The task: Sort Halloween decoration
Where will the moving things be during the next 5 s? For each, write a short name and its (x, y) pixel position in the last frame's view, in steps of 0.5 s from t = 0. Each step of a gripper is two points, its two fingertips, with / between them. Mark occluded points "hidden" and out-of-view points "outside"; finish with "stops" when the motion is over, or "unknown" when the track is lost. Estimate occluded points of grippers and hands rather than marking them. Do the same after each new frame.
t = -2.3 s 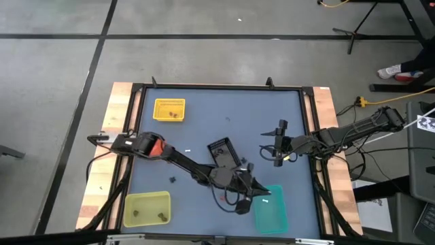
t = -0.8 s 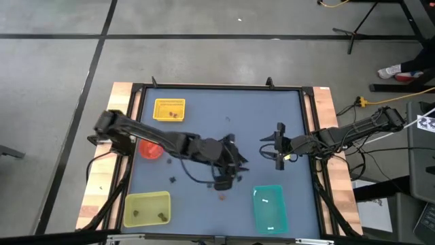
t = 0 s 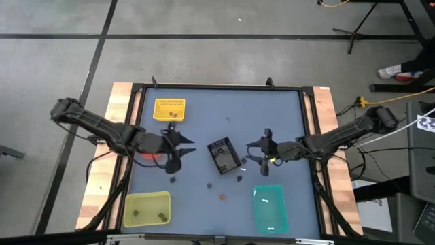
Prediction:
robot's right gripper: (245, 156)/(247, 146) (244, 160)/(246, 151) (246, 162)/(249, 153) (242, 163)/(245, 154) stops

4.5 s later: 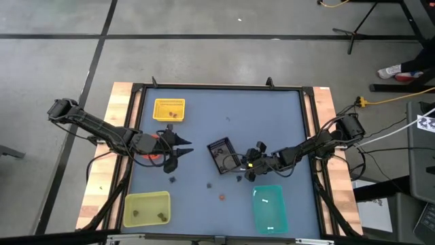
small black toy spider: (243, 161) (243, 161) (245, 160) (243, 157) (236, 158) (235, 157) (228, 157) (218, 157) stops
robot's right gripper: (242, 162)/(244, 157) (242, 162)/(244, 157) (243, 160)/(245, 156) (242, 157)/(244, 152) (235, 163)/(236, 157) (234, 163)/(235, 157) (234, 164)/(235, 155) (230, 145)/(234, 134) (231, 111)/(236, 103) (224, 113)/(229, 106) (224, 119)/(229, 112)

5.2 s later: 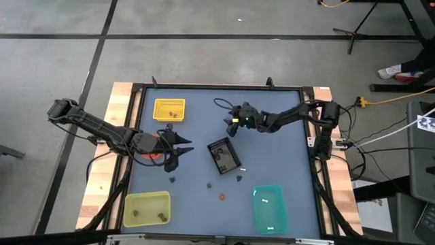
tiny grey-brown decoration: (228, 118) (228, 118) (228, 118) (228, 118) (228, 118) (228, 118) (227, 118) (224, 115) (212, 110) (198, 106) (188, 104)
robot's right gripper: (225, 120)/(229, 113) (225, 119)/(230, 113) (226, 119)/(231, 113) (226, 119)/(231, 113) (226, 119)/(229, 115) (227, 118)/(229, 116) (228, 117)/(228, 117) (227, 116)/(227, 116) (213, 110)/(213, 110) (192, 103)/(192, 103) (181, 101)/(181, 101)

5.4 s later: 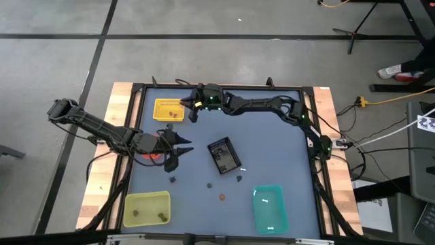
tiny grey-brown decoration: (180, 103) (178, 107) (176, 112) (175, 115) hidden hidden hidden hidden (175, 115) stops
robot's left gripper: (193, 143)/(193, 148) (192, 141)/(193, 147) (192, 136)/(194, 141) (191, 129)/(193, 134) (192, 123)/(194, 128) (193, 113)/(195, 117) (196, 106)/(198, 109) (199, 109)/(201, 113) (196, 108)/(198, 112) stops
robot's right gripper: (181, 102)/(182, 100) (186, 110)/(188, 105) (192, 110)/(194, 105) (194, 108)/(196, 103) (199, 110)/(201, 105) (199, 103)/(200, 97) (193, 96)/(194, 90) (192, 97)/(194, 91) (194, 92)/(196, 86) (210, 99)/(212, 92) (217, 109)/(218, 103)

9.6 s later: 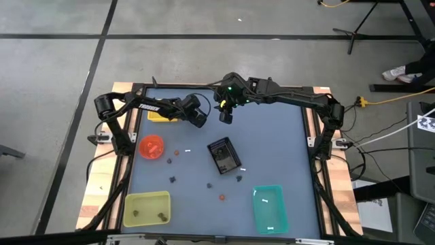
robot's left gripper: (195, 116)/(195, 116) (196, 113)/(196, 113) (197, 109)/(197, 109) (189, 101)/(189, 101) (191, 98)/(191, 98) (191, 101)/(195, 105) (190, 102)/(193, 106) (189, 105)/(192, 109) stops

